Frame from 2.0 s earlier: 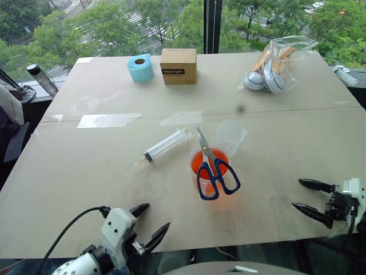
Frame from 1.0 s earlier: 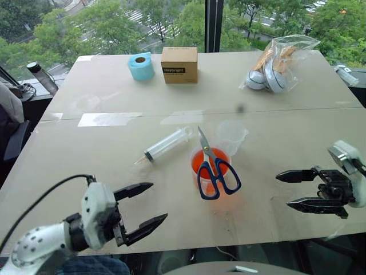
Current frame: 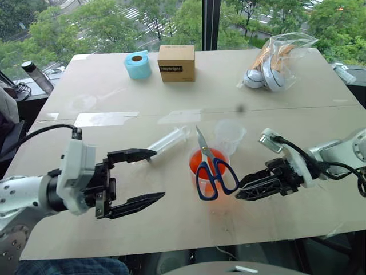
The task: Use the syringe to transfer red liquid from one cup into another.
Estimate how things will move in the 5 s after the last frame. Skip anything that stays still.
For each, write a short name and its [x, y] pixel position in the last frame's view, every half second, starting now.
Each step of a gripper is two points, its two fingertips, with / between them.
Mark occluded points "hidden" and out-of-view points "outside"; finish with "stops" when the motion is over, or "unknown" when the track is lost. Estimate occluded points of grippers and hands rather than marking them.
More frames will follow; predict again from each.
blue-handled scissors: [213, 167] [210, 167] [277, 123] [295, 116] [295, 121] [296, 125] [296, 125] [296, 125] [296, 125] [292, 125] [292, 125]
large clear plastic syringe: [164, 144] [162, 143] [162, 143] [163, 143] [163, 142] [164, 142] [163, 141] [162, 140] [164, 129] [189, 73] [205, 96]
left gripper: [157, 152]/[166, 192] [166, 142]/[175, 182] [185, 125]/[196, 164] [182, 121]/[192, 155] [171, 121]/[182, 148] [161, 121]/[172, 142] [158, 124]/[171, 143] [152, 129]/[169, 146] [165, 121]/[174, 134] [195, 68]/[200, 81] [210, 92]/[214, 107]
right gripper: [237, 186]/[235, 197] [228, 181]/[228, 185] [281, 141]/[281, 146] [283, 129]/[284, 141] [270, 126]/[271, 147] [256, 123]/[258, 153] [255, 117]/[253, 149] [255, 107]/[246, 140] [252, 110]/[245, 142] [271, 77]/[263, 101] [264, 74]/[258, 98]

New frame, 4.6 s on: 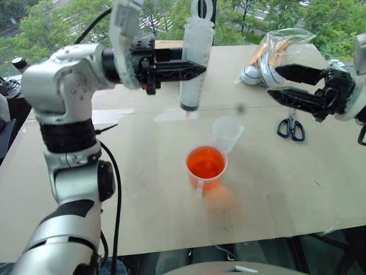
large clear plastic syringe: [196, 60] [207, 105] [216, 142] [215, 142] [213, 142] [213, 138] [214, 136] [214, 134] [214, 132] [215, 130] [218, 130]
left gripper: [201, 55]/[206, 69] [212, 101]/[216, 116] [219, 138]/[222, 155] [218, 137]/[221, 154] [217, 137]/[220, 154] [217, 134]/[220, 150] [217, 131]/[221, 148] [217, 129]/[221, 146] [217, 129]/[221, 146] [218, 130]/[222, 146] [220, 131]/[224, 147]
right gripper: [275, 69]/[267, 91] [262, 75]/[255, 99] [245, 90]/[240, 117] [229, 93]/[226, 117] [212, 95]/[212, 116] [212, 101]/[212, 111] [213, 98]/[212, 106] [214, 96]/[213, 102] [216, 89]/[214, 95] [217, 85]/[216, 91] [218, 84]/[220, 91]

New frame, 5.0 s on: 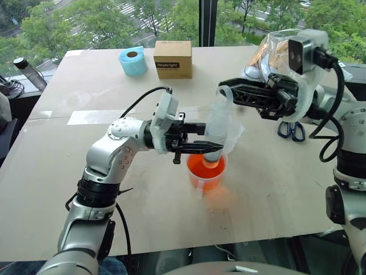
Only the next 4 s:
large clear plastic syringe: [218, 130] [218, 111] [226, 76] [233, 87] [241, 96] [241, 99] [241, 101] [242, 84] [201, 61]
left gripper: [220, 131]/[224, 147] [221, 111]/[225, 130] [230, 77]/[234, 93] [237, 86]/[241, 101] [244, 93]/[247, 107] [244, 95]/[247, 108] [245, 96]/[248, 109] [246, 79]/[249, 93] [207, 55]/[211, 68]
right gripper: [218, 84]/[220, 91] [268, 64]/[272, 69] [279, 37]/[278, 40] [266, 46]/[262, 52] [248, 60]/[240, 69] [246, 65]/[240, 73] [244, 71]/[241, 78] [268, 53]/[263, 60] [278, 78]/[271, 86]

